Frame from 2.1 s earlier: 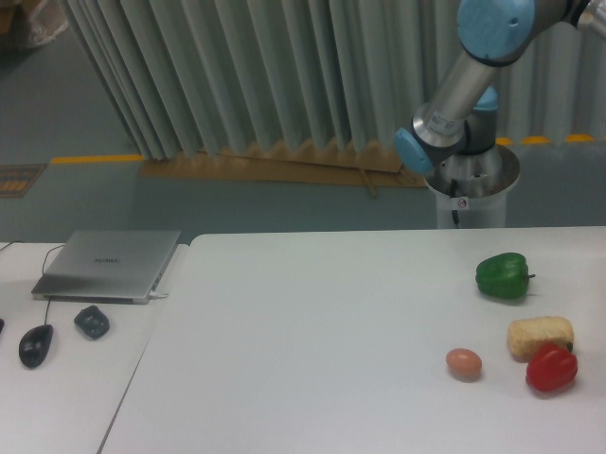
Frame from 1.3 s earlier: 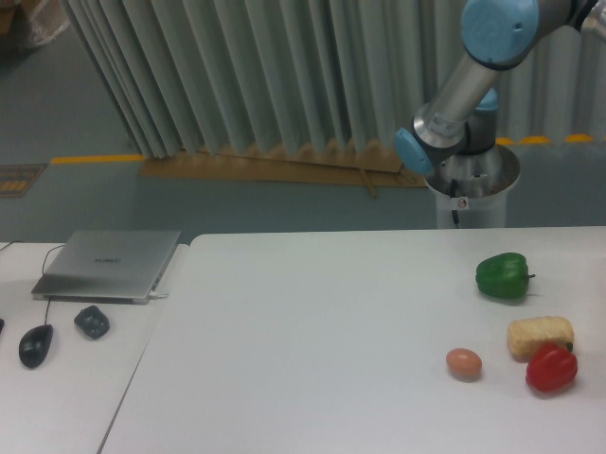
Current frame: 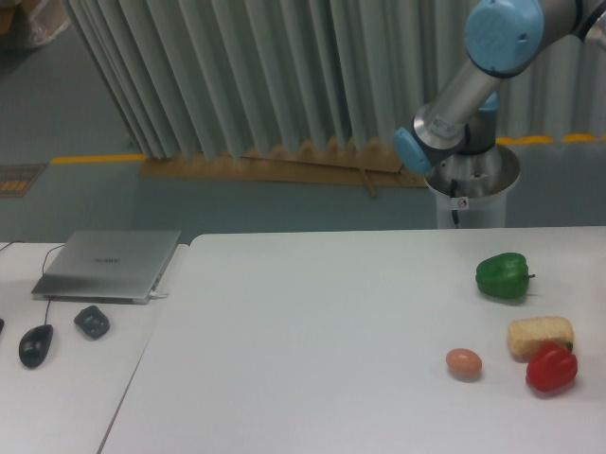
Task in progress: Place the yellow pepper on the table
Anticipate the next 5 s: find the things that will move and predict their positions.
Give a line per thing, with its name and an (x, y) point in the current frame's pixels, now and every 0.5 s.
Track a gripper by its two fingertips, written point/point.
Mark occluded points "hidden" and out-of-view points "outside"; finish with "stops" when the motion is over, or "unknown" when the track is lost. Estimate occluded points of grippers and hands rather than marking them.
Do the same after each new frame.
yellow bell pepper: hidden hidden hidden hidden hidden hidden hidden (516, 334) (478, 330) (468, 327) (465, 321)
gripper: outside outside outside outside outside outside (580, 339)/(540, 332) (536, 332)/(499, 324) (492, 330)/(459, 321) (504, 328)/(452, 314) (508, 329)/(454, 315)

